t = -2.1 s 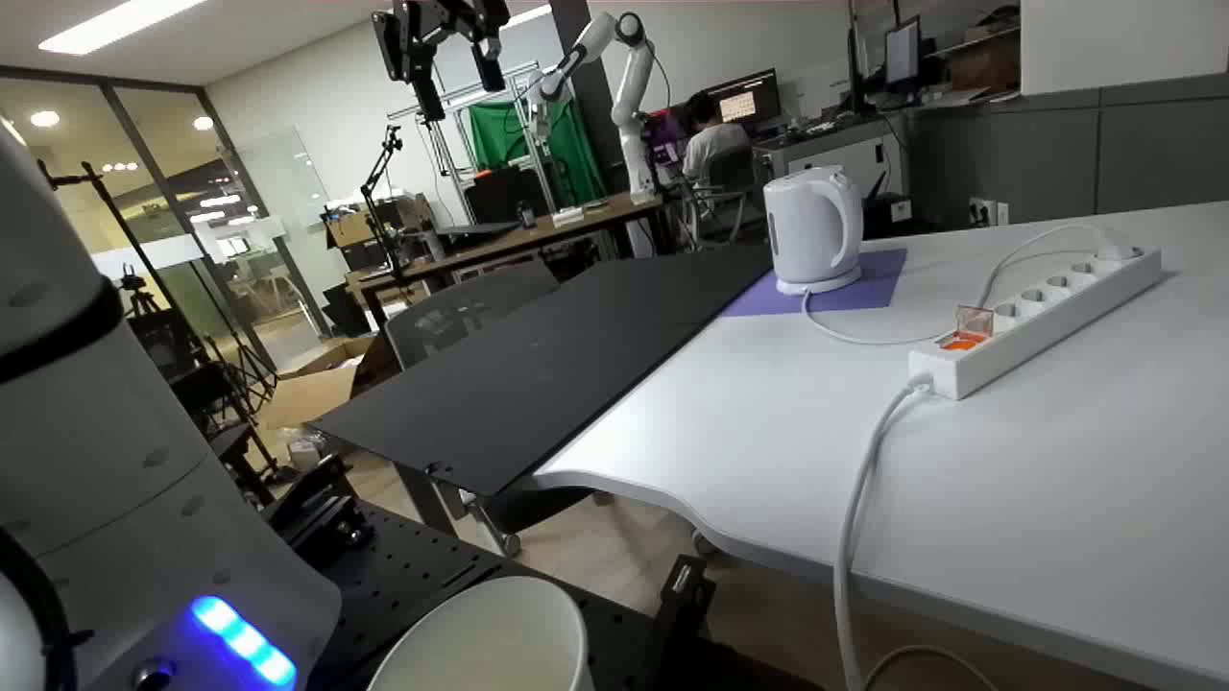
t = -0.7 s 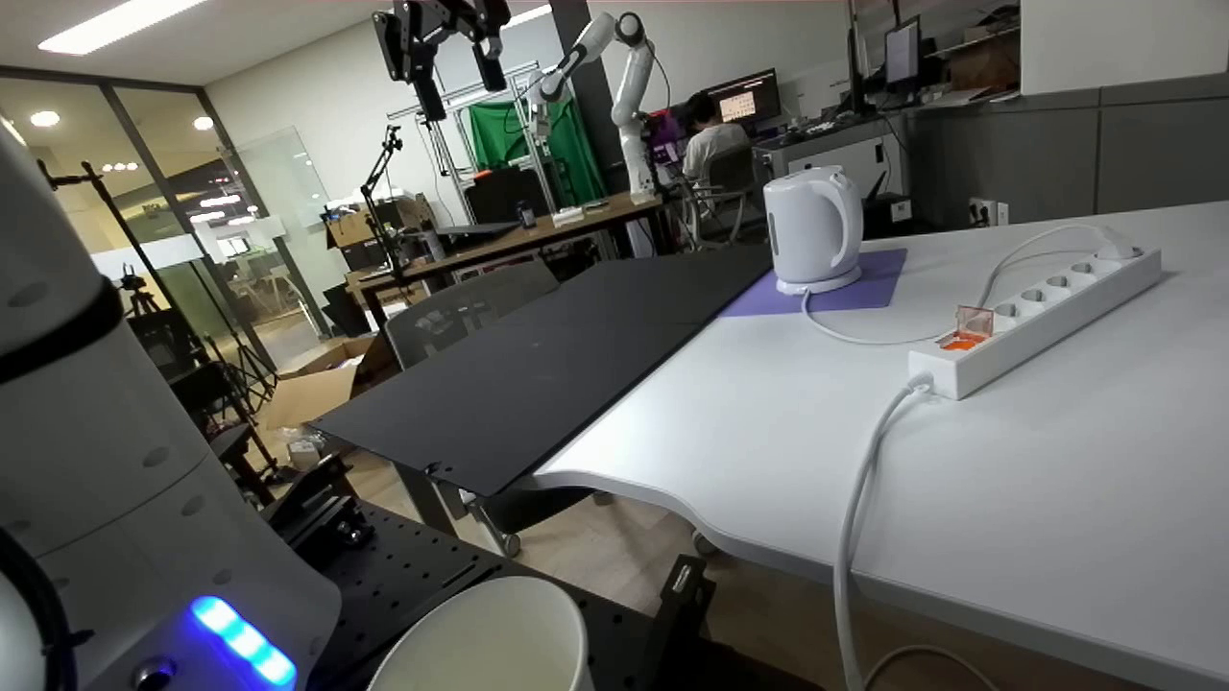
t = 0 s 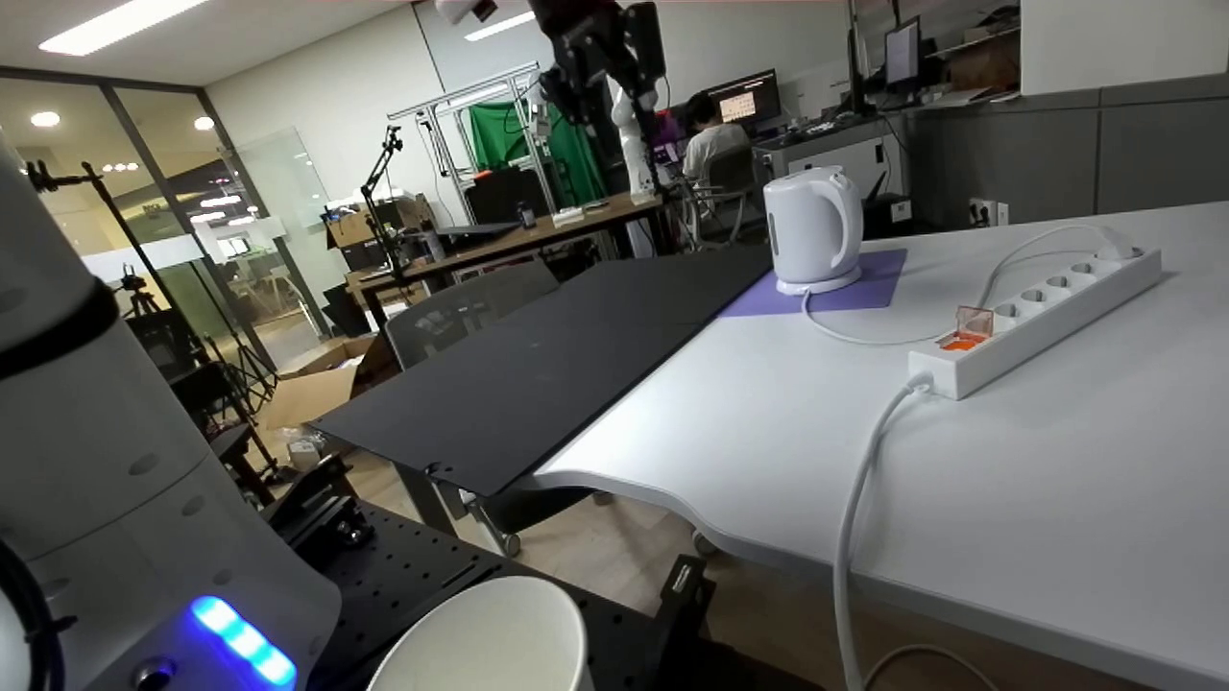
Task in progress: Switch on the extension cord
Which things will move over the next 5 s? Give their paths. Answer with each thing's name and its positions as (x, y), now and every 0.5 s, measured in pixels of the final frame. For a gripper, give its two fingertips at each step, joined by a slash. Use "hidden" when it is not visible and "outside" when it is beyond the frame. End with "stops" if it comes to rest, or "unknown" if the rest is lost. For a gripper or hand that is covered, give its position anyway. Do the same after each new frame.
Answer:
gripper: (657, 133)/(619, 152) (740, 167)/(736, 168) (837, 179)/(836, 179) (902, 204)/(901, 205) (904, 203)/(903, 204) (915, 239)/(914, 239) (932, 279)/(931, 279) (948, 310)/(947, 310) (969, 323)/(968, 323) (975, 333)/(974, 333) (977, 337)/(977, 337)

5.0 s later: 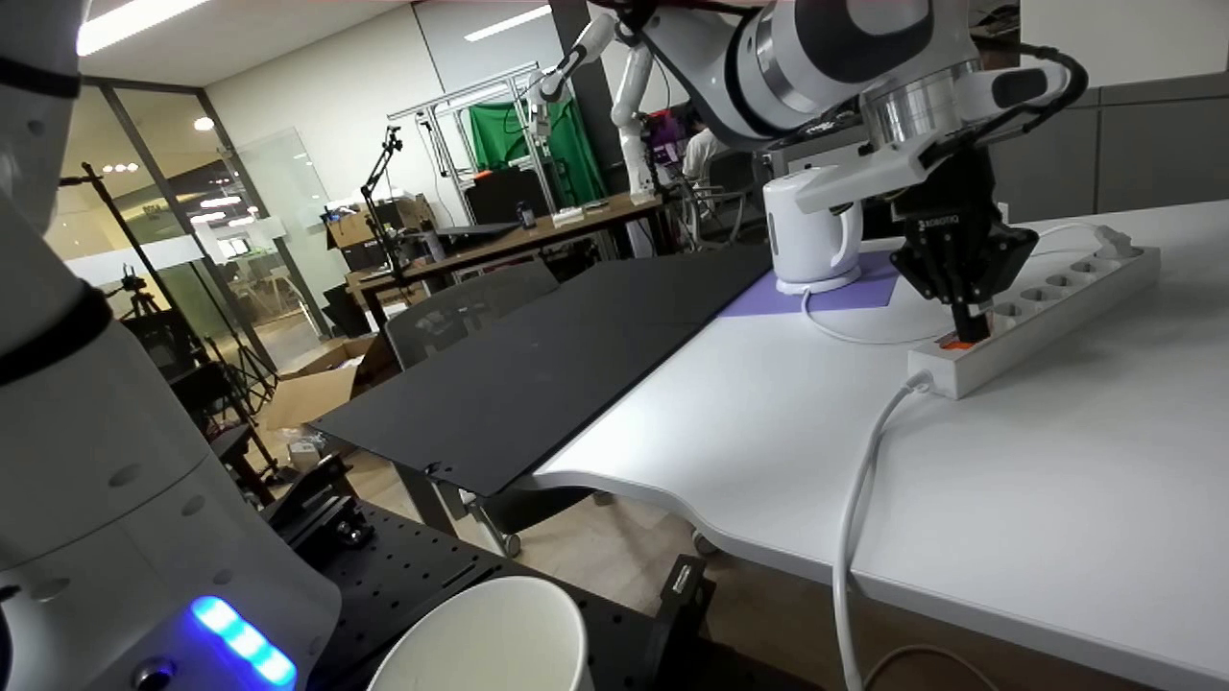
gripper: (977, 337)/(977, 337) (962, 343)/(962, 343) (955, 343)/(955, 343) (960, 342)/(959, 342) (963, 342)/(962, 342) (978, 348)/(977, 348) (988, 351)/(987, 350) (988, 351)/(987, 350) (964, 326)/(963, 325) (940, 233)/(939, 233) (952, 193)/(945, 195)

